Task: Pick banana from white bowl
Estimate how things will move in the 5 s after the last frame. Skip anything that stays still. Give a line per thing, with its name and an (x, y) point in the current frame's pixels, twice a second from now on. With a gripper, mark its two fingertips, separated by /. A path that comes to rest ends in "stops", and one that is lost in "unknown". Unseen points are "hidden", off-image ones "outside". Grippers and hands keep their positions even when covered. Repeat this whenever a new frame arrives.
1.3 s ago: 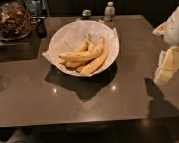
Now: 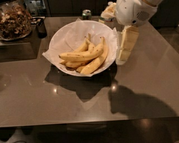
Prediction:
robot gripper: (119, 63)/(102, 16) (120, 63)/(103, 14) (115, 61)/(101, 18) (109, 59)/(98, 24) (104, 59)/(94, 28) (98, 60)/(88, 31) (94, 60)/(84, 34) (93, 63)/(83, 38) (90, 65)/(82, 42) (89, 63)/(81, 47) (86, 59)/(83, 50)

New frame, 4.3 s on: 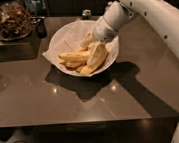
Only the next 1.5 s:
yellow banana: (84, 55) (83, 54) (84, 55) (89, 51)
robot gripper: (89, 64)/(81, 46) (87, 60)/(82, 49) (87, 59)/(83, 51) (93, 56)/(89, 47)

